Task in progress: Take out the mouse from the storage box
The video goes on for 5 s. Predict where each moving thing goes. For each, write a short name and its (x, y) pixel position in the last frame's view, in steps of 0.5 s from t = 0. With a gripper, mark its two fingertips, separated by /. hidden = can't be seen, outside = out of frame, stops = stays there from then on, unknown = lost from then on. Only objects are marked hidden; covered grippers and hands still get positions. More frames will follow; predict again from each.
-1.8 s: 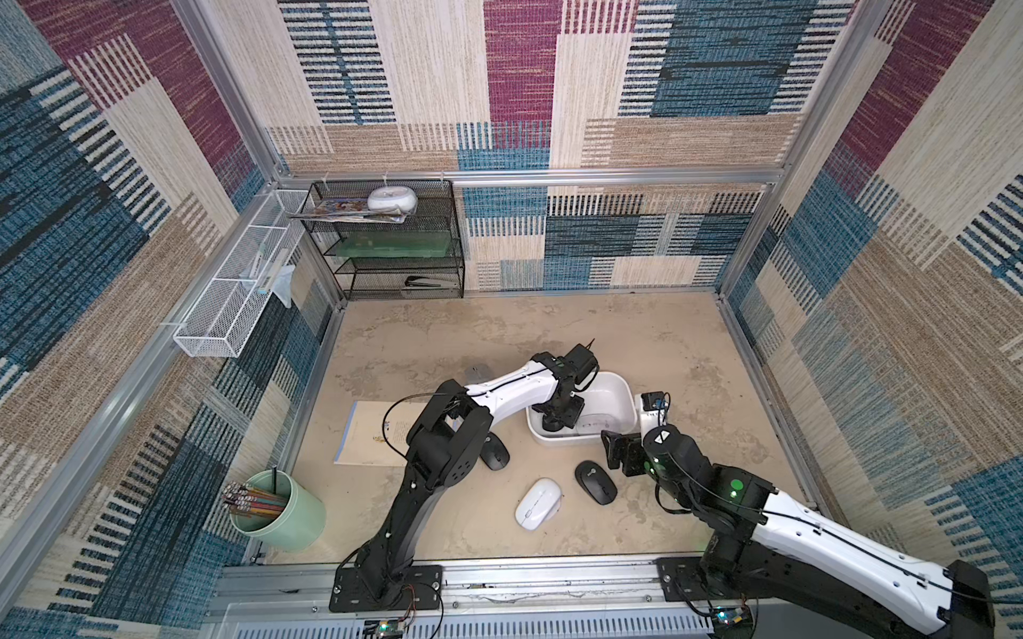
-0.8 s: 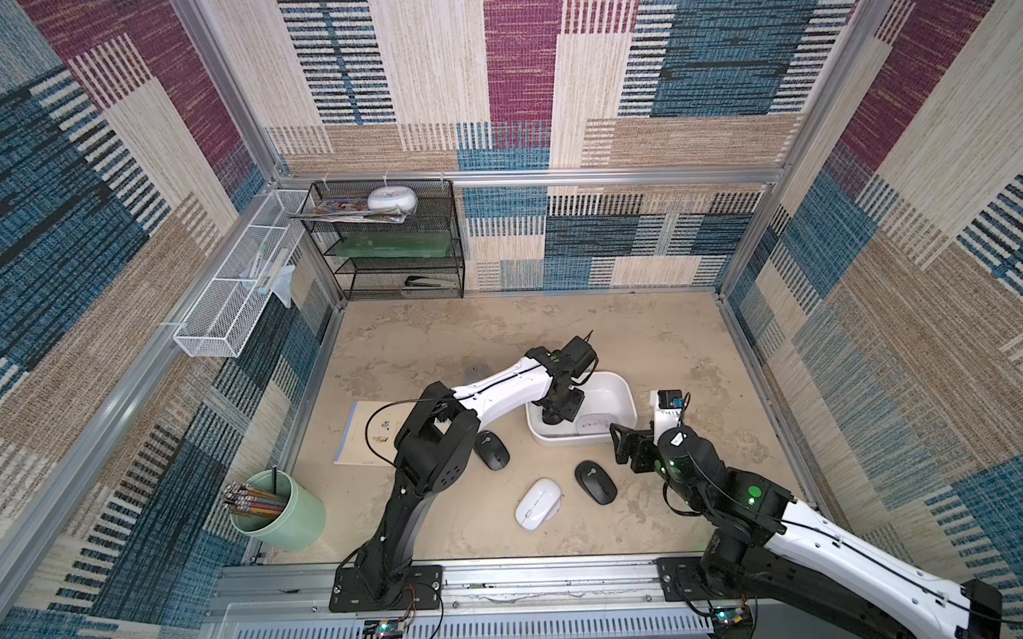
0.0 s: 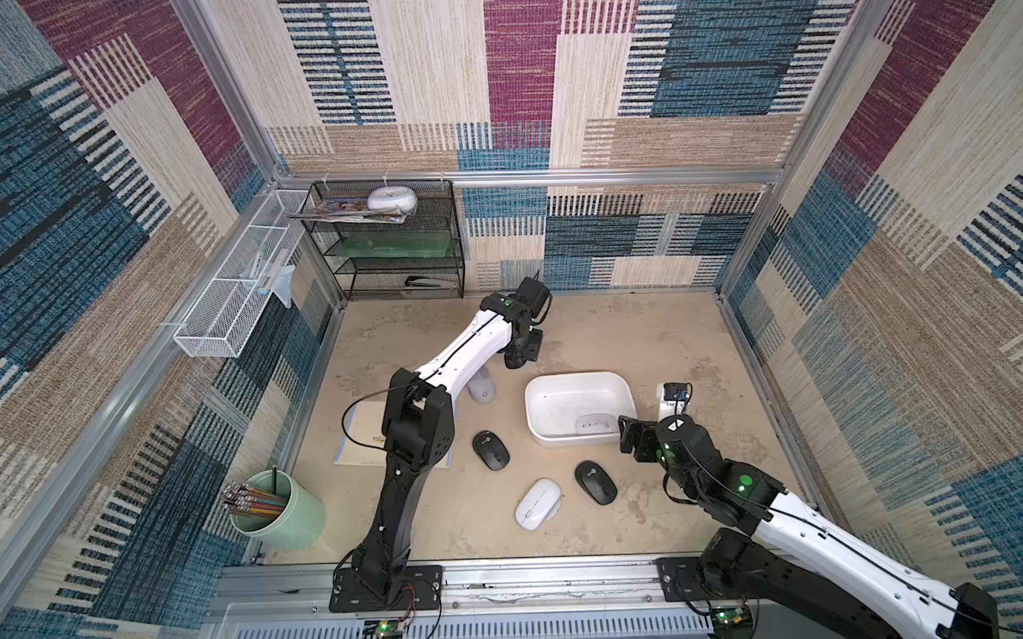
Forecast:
white storage box: (582, 406) (582, 406) (582, 406) (582, 406) (583, 406) (590, 409) (597, 413) (599, 415) stops
robot's left gripper: (511, 349)/(533, 354) (504, 358)/(525, 362) (504, 365)/(526, 369) (498, 371)/(530, 375) (516, 401)/(544, 401) (536, 412)/(553, 411) (541, 409)/(559, 409) (545, 414)/(560, 413) (545, 409)/(562, 409) (553, 410)/(565, 410) (555, 410)/(567, 410)
robot's right gripper: (620, 419)/(661, 421) (617, 421)/(655, 423) (609, 428)/(647, 429) (586, 413)/(625, 411) (582, 414)/(618, 414) (572, 420)/(603, 420) (589, 424)/(623, 426) (580, 424)/(611, 426) (593, 434)/(626, 435) (594, 447)/(623, 449) (577, 426)/(606, 428)

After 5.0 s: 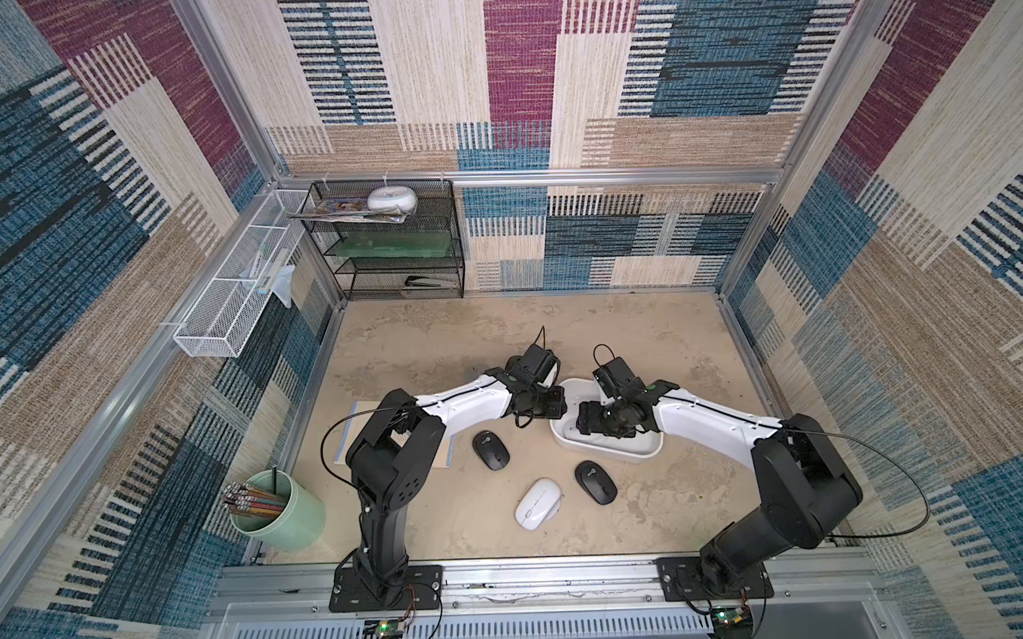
small white mouse: (590, 425) (588, 425) (584, 419) (581, 414) (580, 415) (580, 415) (580, 415) (582, 416) (588, 412) (565, 398) hidden
robot's left gripper: (555, 410)/(567, 410) (554, 414)/(566, 414) (554, 414)/(566, 414) (549, 412)/(562, 412) (553, 413)/(564, 413) (551, 413)/(565, 412) (550, 414)/(565, 413) (550, 413)/(566, 412) (540, 405)/(565, 404) (484, 401)/(515, 397) (421, 403)/(461, 392)
robot's right gripper: (577, 425)/(607, 427) (583, 435)/(610, 435) (582, 412)/(609, 412) (581, 417)/(611, 410) (574, 424)/(603, 414) (577, 421)/(608, 414) (573, 422)/(605, 412) (579, 422)/(601, 415) (584, 417)/(607, 412) (567, 403)/(590, 396) (510, 412)/(532, 403)

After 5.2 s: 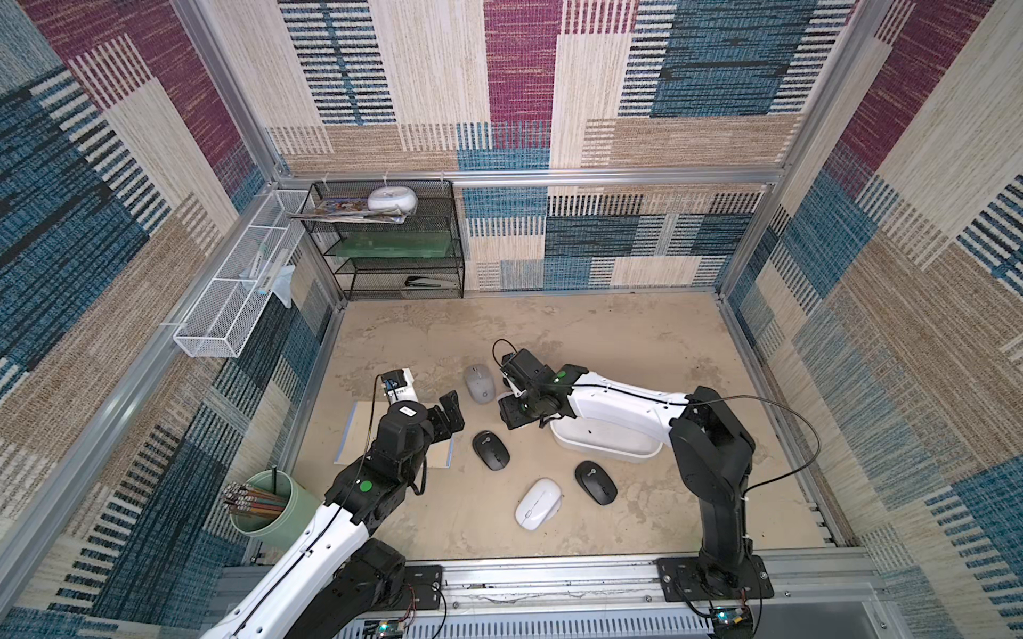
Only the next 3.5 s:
robot's left gripper: (414, 406)/(455, 393) (405, 410)/(447, 396) (403, 415)/(444, 399) (406, 399)/(449, 386) (389, 370)/(433, 361) (384, 386)/(426, 385) stops
robot's right gripper: (504, 416)/(526, 407) (507, 421)/(530, 412) (503, 411)/(534, 398) (535, 380)/(575, 367) (616, 369)/(665, 365) (659, 377)/(706, 380) (672, 386)/(717, 393) (665, 383)/(708, 385)

